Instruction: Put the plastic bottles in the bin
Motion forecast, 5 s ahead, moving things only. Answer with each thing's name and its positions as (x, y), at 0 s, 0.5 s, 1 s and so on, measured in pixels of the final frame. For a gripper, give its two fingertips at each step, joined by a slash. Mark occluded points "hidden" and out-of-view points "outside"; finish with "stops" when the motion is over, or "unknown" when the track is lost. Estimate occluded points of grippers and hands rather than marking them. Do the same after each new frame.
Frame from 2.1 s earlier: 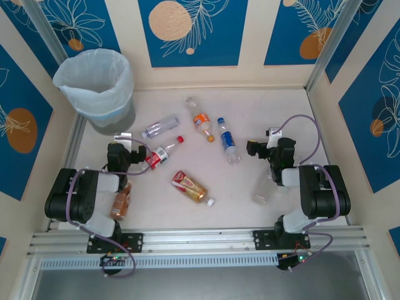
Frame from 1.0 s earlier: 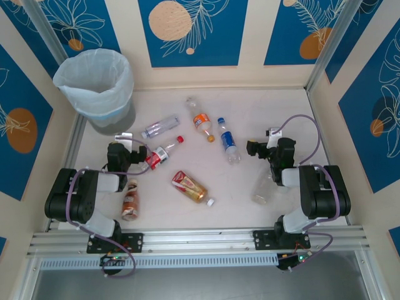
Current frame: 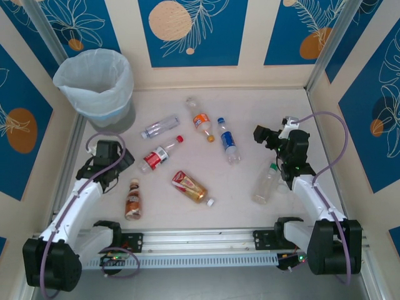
brown-label bottle: (133, 200) (133, 200) (134, 200) (140, 199) (138, 185) (136, 170) (131, 132) (126, 87) hidden hidden hidden
robot's left gripper: (107, 170)/(126, 157) (117, 191)/(139, 181) (125, 196)/(147, 190) (134, 193)/(146, 192) (131, 191)/(140, 190) (128, 165)/(136, 163) (132, 114)/(140, 111) (120, 71)/(129, 68) (86, 41)/(95, 38) (92, 63)/(99, 61) (103, 79)/(110, 77)
robot's right gripper: (260, 126)/(279, 130) (253, 128)/(272, 130) (249, 129)/(269, 130) (246, 127)/(267, 126) (241, 125)/(262, 123) (241, 120)/(261, 120) (238, 116)/(256, 117) (219, 127)/(236, 126) (222, 129)/(242, 130) (231, 133)/(251, 136) (232, 135)/(253, 137)

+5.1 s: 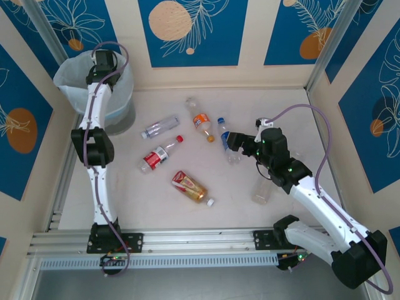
clear bottle with green neck band: (266, 184) (266, 184) (266, 184) (266, 184) (266, 184) (266, 184) (268, 184) (267, 183) (259, 181) (255, 176) (242, 169)
robot's left gripper: (105, 80)/(112, 78) (108, 85)/(119, 80) (104, 80)/(120, 73) (103, 66)/(123, 57) (116, 71)/(134, 62) (127, 97)/(142, 89) (125, 111)/(140, 101) (123, 115)/(139, 105) (124, 118)/(140, 108) (134, 122)/(150, 114) (170, 131)/(186, 129)
robot's right gripper: (232, 135)/(253, 138) (231, 137)/(252, 140) (231, 138)/(252, 141) (254, 148)/(275, 157) (266, 156)/(285, 167) (265, 159)/(280, 166) (264, 159)/(278, 166) (258, 161)/(270, 165) (257, 156)/(266, 160) (259, 149)/(266, 153) (254, 137)/(260, 142)

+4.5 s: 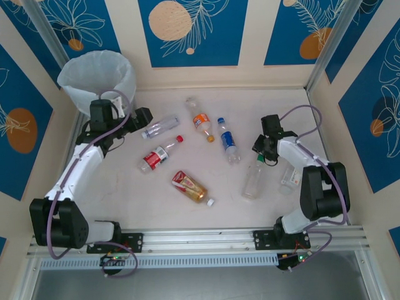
clear bottle with green neck band: (255, 176) (242, 169) (229, 162) (218, 156) (217, 153) (217, 151) (214, 145) (206, 134) (182, 106) (148, 71) (114, 52)
robot's left gripper: (135, 122)/(151, 115) (171, 131)/(186, 129) (206, 142)/(217, 149) (217, 150)/(228, 161) (224, 153)/(230, 158) (225, 151)/(231, 156) (222, 149)/(229, 154) (208, 136)/(216, 140) (183, 107)/(194, 109) (149, 66)/(161, 68) (106, 46)/(121, 46)
robot's right gripper: (259, 149)/(266, 153) (253, 137)/(260, 142) (237, 132)/(243, 137) (231, 124)/(236, 129) (230, 121)/(235, 126) (229, 120)/(238, 126) (237, 116)/(255, 129) (241, 119)/(256, 131) (216, 122)/(233, 127) stops

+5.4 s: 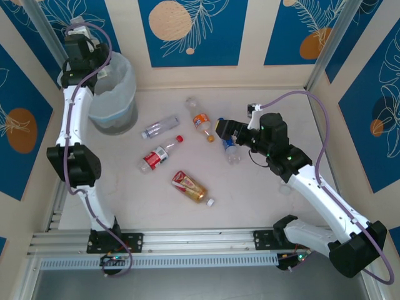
robot's left gripper: (90, 53)/(103, 49) (104, 71)/(115, 67) (110, 83)/(120, 78) (109, 87)/(123, 81) (107, 86)/(124, 78) (102, 75)/(121, 66) (109, 70)/(129, 66) (139, 90)/(162, 96) (145, 118)/(165, 126) (156, 140)/(172, 153) (155, 148)/(170, 160)

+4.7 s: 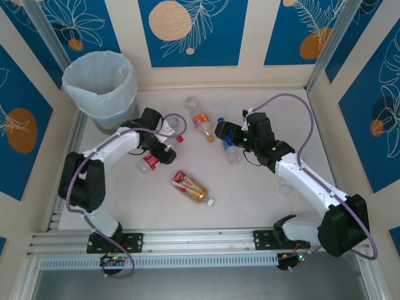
clear bottle with red cap and label: (159, 155) (159, 155) (159, 154) (159, 152) (162, 149) (166, 142) (169, 132) (166, 117) (151, 86) (126, 57) (105, 51)
robot's left gripper: (156, 146)/(171, 158) (159, 147)/(171, 159) (159, 149)/(168, 159) (161, 148)/(168, 157) (163, 144)/(170, 151) (168, 137)/(175, 143) (170, 126)/(177, 131) (167, 114)/(175, 117) (146, 77)/(155, 78) (123, 52)/(134, 52) (90, 40)/(101, 39)
robot's right gripper: (219, 128)/(237, 134) (219, 127)/(237, 133) (219, 127)/(238, 134) (220, 127)/(238, 134) (220, 127)/(239, 134) (220, 127)/(239, 134) (216, 126)/(234, 131) (204, 130)/(220, 130) stops

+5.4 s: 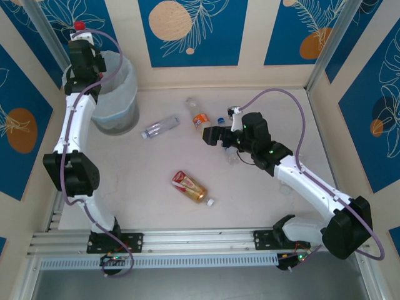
clear bottle with red cap and label: (91, 58) (88, 67) (93, 76) (97, 81) (101, 86) (102, 86) hidden (102, 86) stops
robot's left gripper: (82, 54)/(92, 53) (79, 69)/(89, 68) (83, 79)/(94, 78) (78, 74)/(98, 72) (80, 70)/(105, 66) (85, 64)/(110, 61) (122, 65)/(147, 72) (155, 86)/(172, 101) (161, 110)/(174, 126) (162, 121)/(172, 136) (158, 117)/(168, 131)
robot's right gripper: (204, 131)/(222, 129) (205, 131)/(223, 130) (205, 132)/(224, 131) (206, 132)/(225, 131) (208, 133)/(227, 132) (208, 133)/(228, 133) (211, 133)/(232, 133) (220, 144)/(242, 143) (227, 149)/(249, 151) (230, 149)/(252, 151) (231, 149)/(252, 151)

